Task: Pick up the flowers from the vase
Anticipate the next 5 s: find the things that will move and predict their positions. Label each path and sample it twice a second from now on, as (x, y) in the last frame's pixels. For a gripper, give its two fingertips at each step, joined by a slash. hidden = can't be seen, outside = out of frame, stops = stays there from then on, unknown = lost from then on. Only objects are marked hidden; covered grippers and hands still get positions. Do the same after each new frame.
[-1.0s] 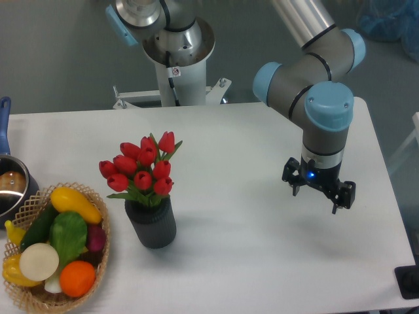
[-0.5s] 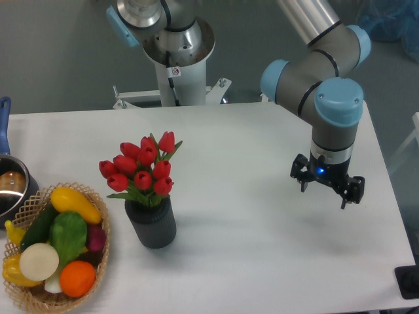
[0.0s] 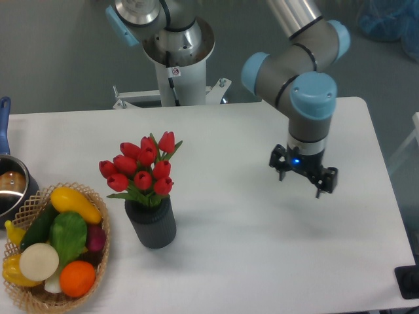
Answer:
gripper: (317, 193)/(283, 178) (289, 188)/(259, 172) (246, 204)/(216, 183) (226, 198)/(198, 176) (208, 200)/(179, 176) (189, 194)/(160, 166) (180, 198)/(153, 169) (171, 204)/(145, 172) (154, 202)/(140, 184) (153, 196)/(147, 188) (160, 193)/(153, 185)

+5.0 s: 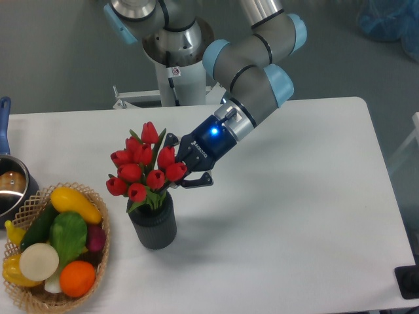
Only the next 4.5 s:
red tulip bouquet: (147, 173) (148, 165) (138, 153) (136, 142) (145, 133) (158, 126) (173, 120) (206, 127) (254, 150) (278, 168)
gripper: (160, 193)/(153, 185) (160, 186)/(153, 178) (147, 172)/(140, 163) (145, 159)/(137, 150) (157, 145)/(149, 135) (168, 138)/(160, 129) (182, 128)/(173, 118) (220, 136)/(209, 128) (277, 153)/(265, 148) (309, 181)/(299, 178)

